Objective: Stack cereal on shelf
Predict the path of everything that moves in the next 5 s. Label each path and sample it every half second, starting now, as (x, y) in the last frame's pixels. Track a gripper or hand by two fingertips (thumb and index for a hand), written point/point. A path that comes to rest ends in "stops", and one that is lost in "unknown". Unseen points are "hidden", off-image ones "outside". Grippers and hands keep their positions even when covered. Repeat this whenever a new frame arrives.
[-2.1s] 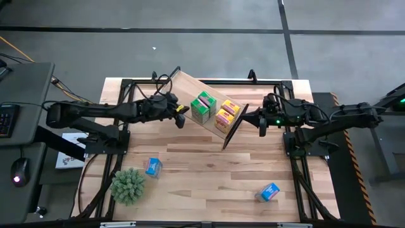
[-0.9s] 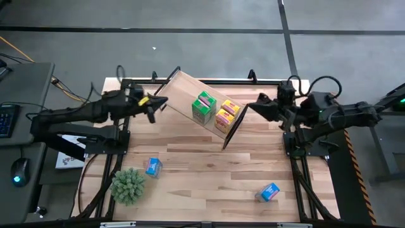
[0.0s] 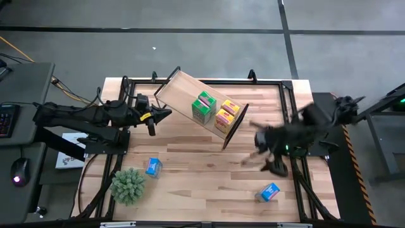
blue cereal box: (268, 193) (268, 193) (268, 193) (267, 193) (261, 198) (245, 193) (225, 171) (209, 155) (206, 152) (204, 151) (189, 128)
robot's left gripper: (172, 111)/(172, 111) (172, 112)/(172, 112) (172, 113)/(172, 113) (172, 113)/(172, 113) (172, 113)/(172, 113) (169, 115)/(166, 120) (190, 135)/(185, 150) (206, 143)/(203, 158) (206, 146)/(203, 160) (204, 148)/(203, 158) (185, 128)/(185, 135)
robot's right gripper: (260, 170)/(258, 155) (277, 200)/(272, 183) (275, 198)/(269, 183) (274, 199)/(268, 184) (268, 197)/(266, 189) (241, 190)/(240, 184) (223, 167)/(223, 161) (215, 158)/(216, 152) (209, 154)/(210, 148) (209, 158)/(210, 150) (222, 157)/(223, 144)

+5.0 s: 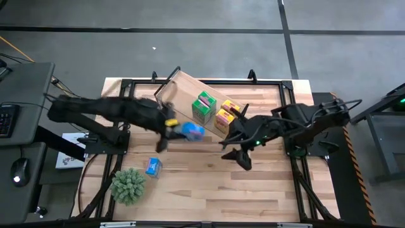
blue cereal box: (191, 131) (167, 84) (185, 81) (192, 83) (192, 87) (187, 89) stops
robot's left gripper: (188, 132)/(187, 138) (170, 83)/(172, 88) (185, 81)/(186, 85) (192, 83)/(194, 86) (191, 88)/(193, 91) (190, 87)/(193, 93) (185, 84)/(188, 91) (175, 82)/(178, 90) (178, 101)/(178, 102) (187, 100)/(187, 100) (183, 92)/(183, 92)
robot's right gripper: (221, 157)/(222, 145) (224, 152)/(226, 140) (223, 148)/(226, 136) (222, 144)/(226, 133) (222, 142)/(226, 131) stops

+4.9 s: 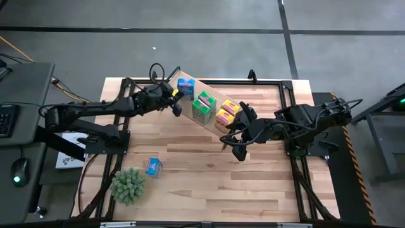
robot's left gripper: (183, 94)/(183, 94) (182, 93)/(182, 93) (168, 98)/(168, 98) (171, 109)/(171, 109) (171, 134)/(169, 140) (175, 131)/(169, 148) (141, 142)/(147, 152) (137, 156)/(150, 161) (144, 160)/(157, 163) (145, 160)/(159, 163) (148, 165)/(161, 169)
robot's right gripper: (221, 140)/(226, 128) (221, 140)/(226, 128) (221, 135)/(226, 123) (229, 138)/(233, 126) (231, 138)/(236, 125) (230, 137)/(236, 126) (229, 135)/(236, 125) (233, 134)/(239, 122) stops

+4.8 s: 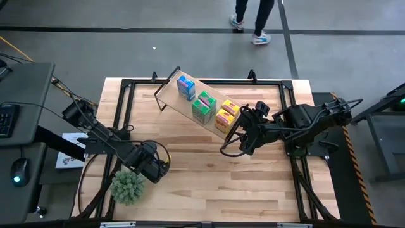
blue cereal box: hidden hidden hidden (156, 154) (161, 103) hidden hidden (180, 99) stops
hand on the left: outside outside outside outside outside outside outside (359, 218)/(354, 212) (359, 216)/(350, 208) (361, 209)/(352, 201) (364, 202)/(354, 194)
hand on the right: outside outside (304, 30)/(301, 35) (366, 99)/(360, 106) outside outside outside (375, 209)/(382, 203) (376, 209)/(382, 203) outside outside
robot's left gripper: (145, 162)/(158, 166) (146, 165)/(158, 169) (148, 166)/(156, 168) (150, 152)/(154, 153) (153, 101)/(156, 105) (176, 99)/(175, 105) (174, 98)/(172, 103) (177, 97)/(174, 104) (178, 92)/(174, 102) (177, 88)/(174, 97) (173, 79)/(171, 90)

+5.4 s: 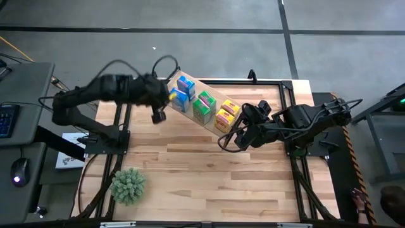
robot's left gripper: (169, 98)/(170, 99) (179, 117)/(179, 117) (180, 111)/(180, 111) (179, 108)/(179, 108) (178, 106)/(178, 106) (181, 107)/(181, 107) (181, 102)/(181, 102) (165, 97)/(165, 97) (160, 118)/(160, 118) (148, 122)/(148, 122) (152, 126)/(152, 126)
robot's right gripper: (232, 127)/(240, 116) (232, 127)/(240, 116) (232, 126)/(240, 115) (232, 126)/(240, 115) (232, 126)/(240, 115) (231, 126)/(239, 116) (230, 128)/(238, 117) (230, 126)/(237, 115) (233, 118)/(233, 117) (241, 111)/(241, 111) (240, 114)/(240, 114)

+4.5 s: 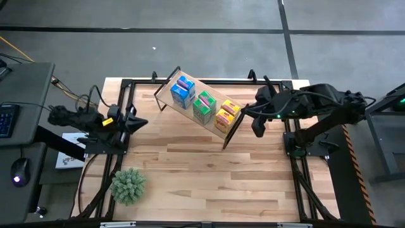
robot's left gripper: (148, 122)/(148, 122) (152, 126)/(152, 126) (157, 125)/(157, 125) (158, 126)/(158, 126) stops
robot's right gripper: (241, 111)/(241, 111) (240, 114)/(240, 114) (248, 115)/(248, 115) (256, 126)/(256, 126) (266, 127)/(266, 127) (258, 133)/(258, 133) (254, 131)/(254, 131) stops

